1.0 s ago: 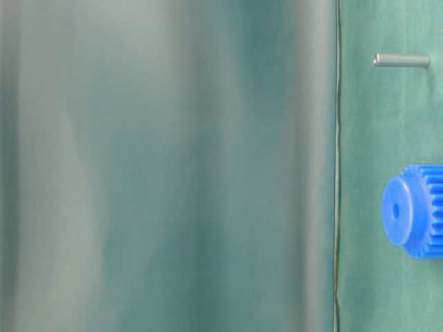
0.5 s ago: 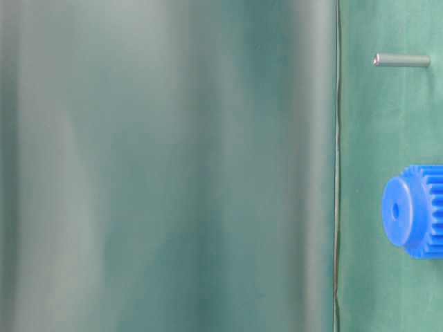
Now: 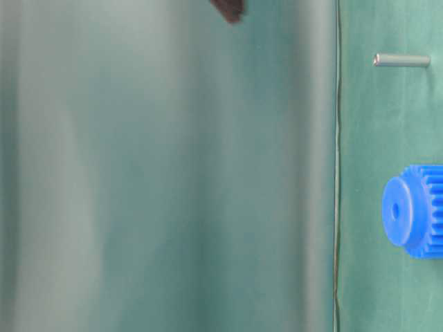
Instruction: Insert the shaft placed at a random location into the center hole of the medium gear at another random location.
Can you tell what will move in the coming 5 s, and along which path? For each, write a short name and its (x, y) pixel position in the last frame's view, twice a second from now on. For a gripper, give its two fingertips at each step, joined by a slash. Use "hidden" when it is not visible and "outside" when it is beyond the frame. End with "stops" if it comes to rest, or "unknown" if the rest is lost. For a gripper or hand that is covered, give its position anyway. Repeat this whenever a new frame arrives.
silver metal shaft: (402, 60) (402, 60) (402, 60) (402, 60) (391, 62) (346, 68) (331, 74) (331, 140) (334, 201) (339, 213) (339, 214)
black robot gripper: (237, 19)/(231, 19) (328, 55)/(311, 55) (380, 64)/(358, 62) (390, 67)/(371, 64) (371, 68)/(364, 67) (324, 73)/(319, 72) (309, 79)/(305, 78) (308, 146)/(304, 144) (310, 207)/(306, 206) (314, 220)/(310, 219) (314, 222)/(310, 220)

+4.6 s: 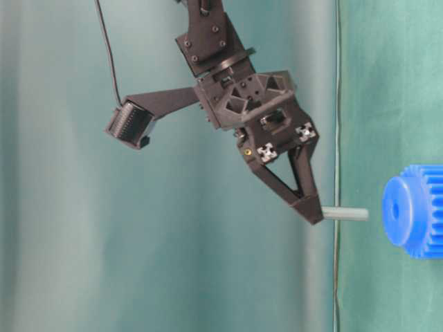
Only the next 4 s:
silver metal shaft: (341, 213) (338, 214) (335, 215) (346, 215) (367, 213) (396, 212) (412, 212) stops
black robot gripper: (316, 221)/(311, 219) (314, 222)/(309, 221) (312, 224)/(307, 222) (323, 224)/(319, 223) (344, 225)/(339, 223) (374, 223)/(368, 221) (390, 221)/(384, 219) (394, 223)/(380, 217) (358, 228)/(340, 217)

